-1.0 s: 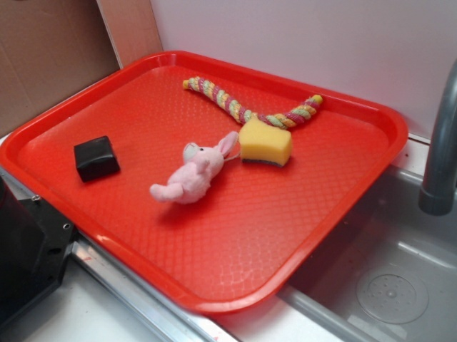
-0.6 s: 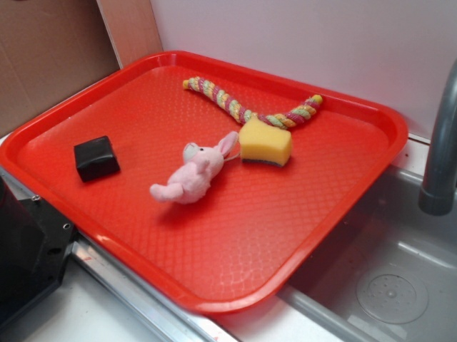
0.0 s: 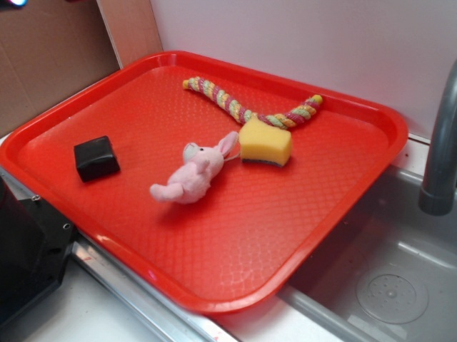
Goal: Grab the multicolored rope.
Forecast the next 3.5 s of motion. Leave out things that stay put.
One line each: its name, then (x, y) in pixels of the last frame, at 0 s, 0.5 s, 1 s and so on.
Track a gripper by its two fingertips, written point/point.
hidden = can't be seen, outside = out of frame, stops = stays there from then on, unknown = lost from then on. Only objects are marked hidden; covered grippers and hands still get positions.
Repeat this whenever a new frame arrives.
multicolored rope: (251, 113) (251, 113) (251, 113) (251, 113) (251, 113) (248, 111) (227, 97) (169, 99)
yellow sponge: (265, 143) (265, 143) (265, 143) (265, 143) (265, 143) (265, 143) (265, 143) (276, 146)
robot's right gripper: (26, 11)/(90, 2) (110, 44)/(167, 16) (171, 82)/(213, 55) (195, 99)/(235, 79) (201, 107)/(235, 93) (210, 103)/(227, 97) (194, 68)/(212, 62) (153, 32)/(176, 31)

